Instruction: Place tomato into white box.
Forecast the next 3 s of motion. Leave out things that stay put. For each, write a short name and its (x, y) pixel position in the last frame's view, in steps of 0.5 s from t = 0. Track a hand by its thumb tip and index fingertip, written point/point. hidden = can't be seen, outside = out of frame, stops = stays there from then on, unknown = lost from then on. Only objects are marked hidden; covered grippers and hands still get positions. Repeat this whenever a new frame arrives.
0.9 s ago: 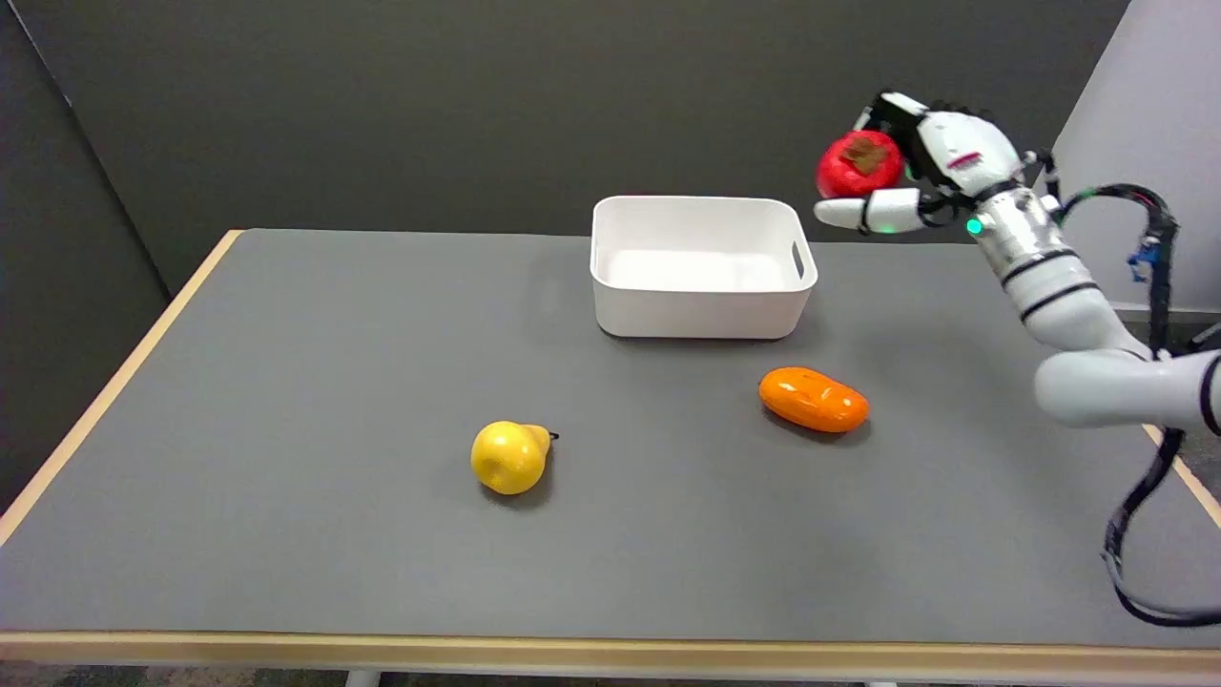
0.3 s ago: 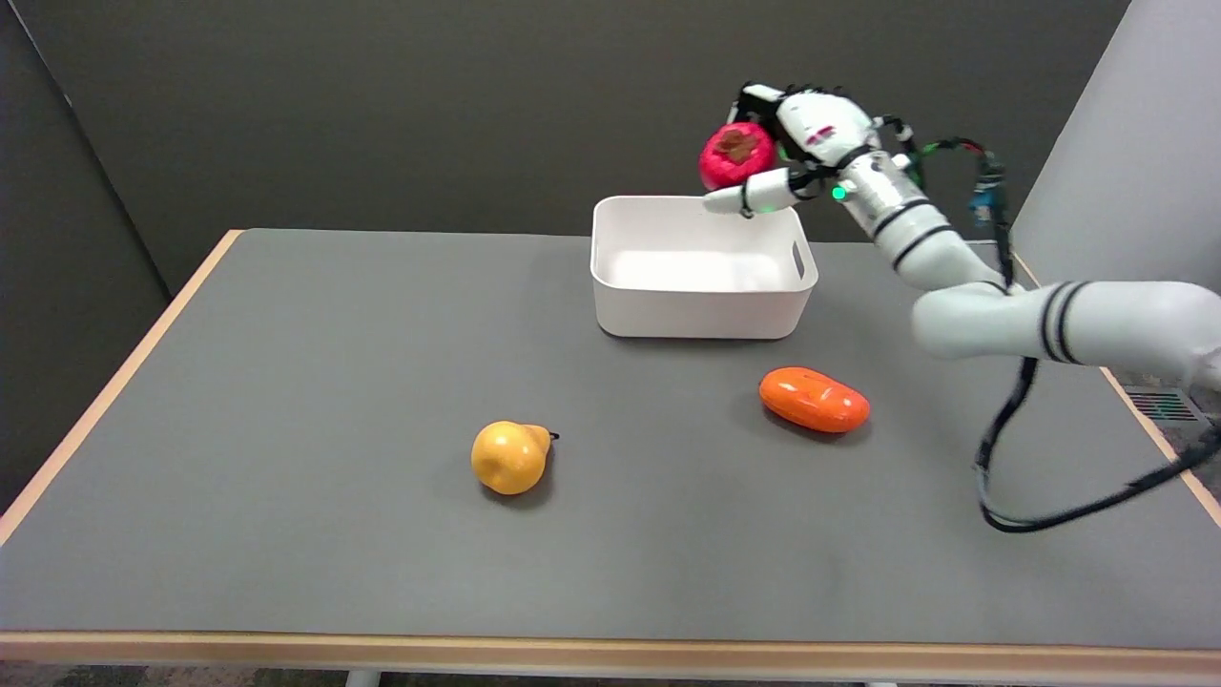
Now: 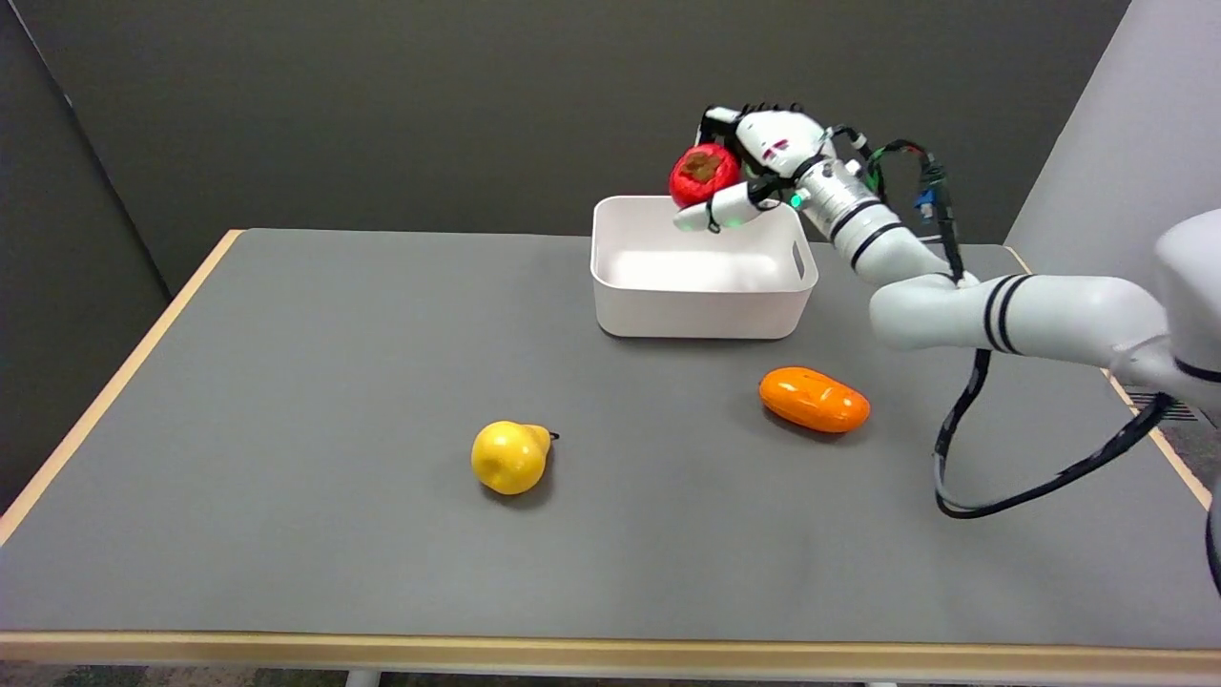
red tomato: (704, 177) (708, 205) (734, 240) (759, 272) (766, 289) stops
white robot hand: (677, 219)/(696, 145) (688, 241)/(695, 174) (693, 241)/(697, 175) (693, 225)/(705, 156) (728, 180)/(748, 109) (802, 156)/(824, 85) (874, 170)/(895, 101)

